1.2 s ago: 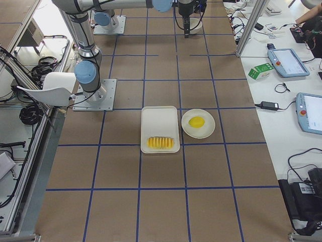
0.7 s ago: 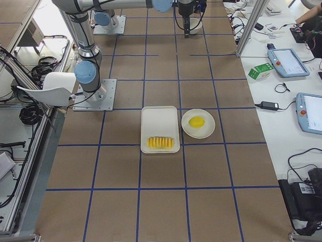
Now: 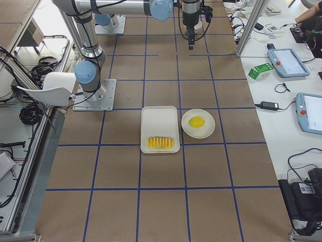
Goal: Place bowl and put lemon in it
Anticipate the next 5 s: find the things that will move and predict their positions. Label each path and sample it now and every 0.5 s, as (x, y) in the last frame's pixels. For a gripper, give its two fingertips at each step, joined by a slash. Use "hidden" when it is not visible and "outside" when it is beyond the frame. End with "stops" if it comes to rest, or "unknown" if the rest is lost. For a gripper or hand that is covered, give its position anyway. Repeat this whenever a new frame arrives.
white bowl: (193, 26) (193, 26) (193, 26) (193, 26) (193, 26) hidden hidden hidden hidden hidden (180, 48)
yellow lemon: (197, 122) (197, 122) (197, 122) (197, 122) (197, 122) (196, 112) (194, 97) (192, 81) (190, 69) (189, 59) (187, 50)
right gripper: (191, 50)/(191, 44) (196, 81)/(195, 75) (201, 111)/(200, 103) (201, 118)/(200, 111) (202, 126)/(201, 118) (201, 119)/(200, 111) (199, 102)/(198, 95) (197, 86)/(196, 80) (195, 74)/(194, 68) (192, 63)/(192, 58) (190, 54)/(189, 49)
left gripper: outside outside outside outside (194, 25)/(193, 20) (192, 25)/(192, 21) (190, 26)/(190, 23) (188, 27)/(188, 25) (184, 29)/(184, 27) (181, 32)/(181, 28) (178, 34)/(178, 30)

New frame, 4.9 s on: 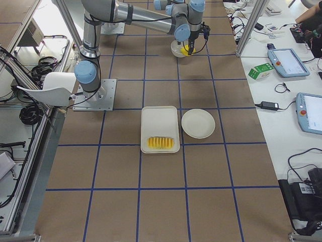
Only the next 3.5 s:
yellow lemon: (187, 50) (185, 48) (183, 46) (181, 45) (180, 48) stops
right gripper: (190, 54)/(190, 49) (187, 52)/(187, 47) (185, 50)/(184, 45) (182, 49)/(182, 44) (181, 51)/(181, 46) (180, 51)/(180, 46) (179, 46)/(178, 41) (177, 40)/(177, 35)

